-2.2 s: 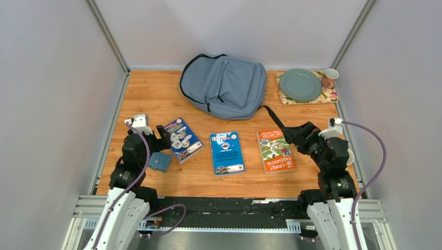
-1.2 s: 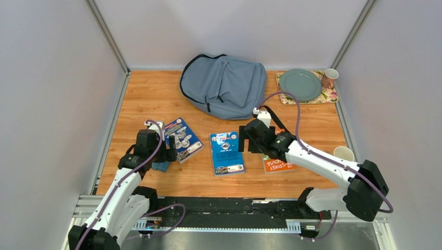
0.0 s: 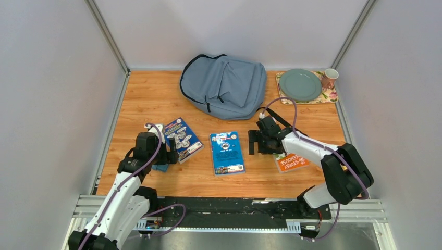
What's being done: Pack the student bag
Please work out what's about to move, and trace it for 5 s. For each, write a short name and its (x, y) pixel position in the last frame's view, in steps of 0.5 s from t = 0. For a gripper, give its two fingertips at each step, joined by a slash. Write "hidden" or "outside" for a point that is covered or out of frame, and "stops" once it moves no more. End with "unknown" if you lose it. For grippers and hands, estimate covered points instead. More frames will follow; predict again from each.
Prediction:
light blue book: (227, 153) (227, 153) (227, 153) (227, 153) (227, 153) (227, 153) (227, 153) (229, 153) (253, 151) (272, 152) (278, 153)
orange book: (288, 149) (302, 144) (301, 144) (301, 142) (299, 133) (299, 131) (300, 131) stops
robot's left gripper: (161, 156)/(178, 155) (164, 156)/(180, 156) (164, 157)/(180, 157) (165, 156)/(181, 156) (166, 156)/(182, 156) (174, 153)/(188, 154) (166, 150)/(181, 149) (157, 151)/(174, 148) (162, 151)/(178, 149) (188, 149)/(203, 148) (203, 135)/(218, 131)
robot's right gripper: (251, 152)/(270, 152) (259, 137)/(277, 139) (279, 161)/(296, 173) (287, 152)/(304, 165) (291, 134)/(307, 147) (263, 133)/(278, 142) (209, 141)/(226, 142) (195, 151)/(212, 153) (218, 140)/(235, 146) (241, 140)/(258, 147) (247, 138)/(263, 145)

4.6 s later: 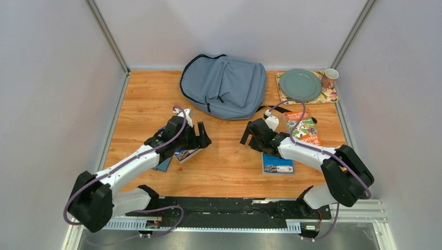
blue-grey backpack: (224, 86) (224, 86) (224, 86) (224, 86) (224, 86) (224, 86) (227, 91) (229, 104) (230, 118) stops
dark blue book: (180, 140) (174, 141) (167, 142) (157, 140) stops
small teal wallet: (160, 162) (152, 163) (146, 164) (129, 166) (129, 166) (129, 166) (129, 166) (129, 166) (129, 166) (129, 166) hidden
robot's left gripper: (195, 142)/(210, 141) (202, 137)/(217, 134) (185, 146)/(201, 143) (171, 147)/(187, 144) (172, 148)/(189, 146) (170, 146)/(185, 142) (173, 149)/(189, 147) (190, 147)/(204, 148) (206, 144)/(220, 145) (210, 139)/(223, 139) (211, 142)/(223, 141)
robot's right gripper: (243, 140)/(260, 147) (247, 138)/(264, 146) (246, 139)/(263, 146) (241, 139)/(258, 147) (228, 115)/(238, 128) (235, 113)/(236, 116) (238, 104)/(238, 104) (250, 143)/(250, 143) stops

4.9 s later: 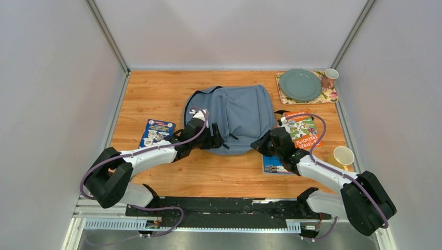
blue-grey backpack: (230, 119) (230, 120) (230, 121) (230, 121) (230, 120) (229, 115) (228, 111) (228, 114) (226, 117) stops
robot's left gripper: (211, 142)/(224, 141) (216, 143)/(221, 142) (215, 142)/(220, 141) (217, 141)/(217, 141) (215, 140)/(215, 140) (208, 136)/(208, 136) (201, 137)/(215, 138) (210, 133)/(223, 129) (209, 142)/(221, 137) (215, 146)/(221, 144) (219, 147)/(219, 147)
robot's right gripper: (252, 145)/(252, 145) (251, 145)/(251, 145) (251, 145)/(251, 145) (251, 145)/(251, 145) (252, 145)/(252, 145) (254, 135)/(254, 135) (253, 131)/(253, 131) (252, 136)/(252, 136) (253, 140)/(253, 140) (251, 143)/(251, 143) (251, 143)/(251, 143)

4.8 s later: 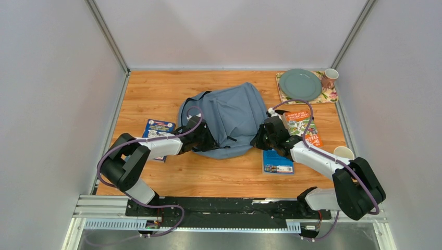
blue-grey backpack: (224, 121) (224, 117) (224, 115) (224, 114) (224, 114) (224, 113) (224, 115) (223, 115) (222, 115) (221, 112) (216, 112)
robot's left gripper: (218, 146)/(219, 146) (217, 143)/(217, 143) (211, 140)/(211, 140) (201, 141)/(201, 141) (210, 143)/(210, 143) (220, 141)/(220, 141) (219, 142)/(219, 142) (221, 144)/(221, 144) (220, 144)/(220, 144) (205, 145)/(205, 145) (217, 149)/(217, 149)
robot's right gripper: (251, 143)/(251, 143) (252, 141)/(252, 141) (254, 133)/(254, 133) (252, 124)/(252, 124) (252, 127)/(264, 133) (242, 141)/(254, 148) (239, 144)/(250, 152) (227, 136)/(238, 145) (232, 141)/(232, 141) (243, 130)/(243, 130) (243, 117)/(254, 121)

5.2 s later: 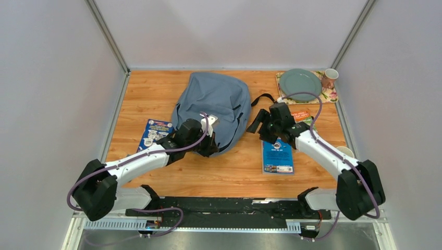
blue-grey backpack: (213, 113) (213, 115) (217, 118) (219, 120) (219, 122) stops
robot's left gripper: (218, 150)/(218, 150) (224, 152)/(224, 152) (218, 150)/(218, 150) (208, 155)/(208, 155) (215, 156)/(215, 156) (216, 158)/(216, 158) (204, 152)/(204, 152) (202, 150)/(202, 150) (207, 151)/(207, 151) (204, 148)/(204, 148) (191, 130)/(191, 130)
robot's right gripper: (247, 130)/(259, 137) (231, 138)/(238, 144) (243, 140)/(243, 140) (244, 134)/(255, 140) (231, 157)/(240, 166) (228, 155)/(230, 157) (243, 149)/(243, 149) (232, 149)/(240, 157) (222, 153)/(229, 163) (222, 156)/(222, 156) (227, 158)/(227, 158)

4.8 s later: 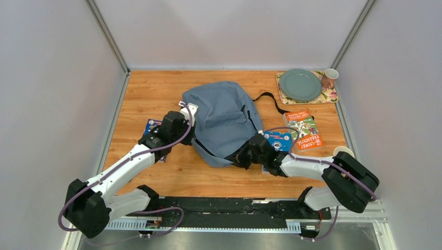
dark blue book: (156, 140) (156, 140) (156, 140) (156, 140) (156, 140) (156, 140) (156, 140) (160, 141) (164, 142) stops
robot's left gripper: (193, 134)/(193, 134) (191, 130)/(194, 131) (171, 138)/(185, 139) (165, 147)/(180, 146) (155, 141)/(172, 140) (130, 137)/(145, 127) (140, 136)/(153, 128) (148, 141)/(158, 133) (153, 142)/(162, 136) (155, 137)/(162, 132) (156, 140)/(162, 135)
robot's right gripper: (226, 158)/(226, 158) (224, 157)/(231, 163) (232, 154)/(242, 159) (255, 149)/(266, 155) (258, 150)/(270, 154) (227, 146)/(240, 147) (187, 148)/(201, 147) (167, 146)/(180, 145) (170, 151)/(183, 151) stops

